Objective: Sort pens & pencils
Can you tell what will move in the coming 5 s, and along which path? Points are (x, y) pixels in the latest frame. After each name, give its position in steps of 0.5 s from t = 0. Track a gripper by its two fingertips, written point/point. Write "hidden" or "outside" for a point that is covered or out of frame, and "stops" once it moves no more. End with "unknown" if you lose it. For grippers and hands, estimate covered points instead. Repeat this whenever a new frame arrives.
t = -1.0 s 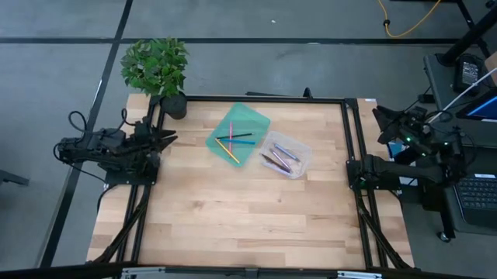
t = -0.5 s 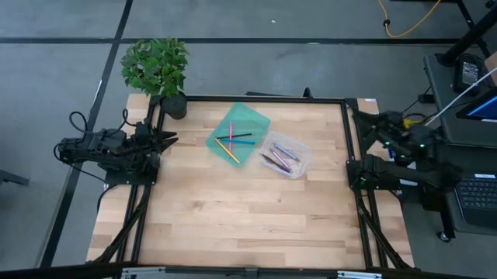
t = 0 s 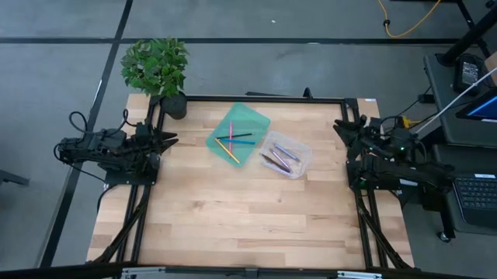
robot's left gripper: (178, 135)/(179, 140) (178, 135)/(179, 139) (178, 135)/(179, 139) (180, 134)/(182, 138) (191, 138)/(192, 142) stops
robot's right gripper: (333, 126)/(335, 121) (321, 136)/(322, 130) (318, 149)/(317, 143) stops

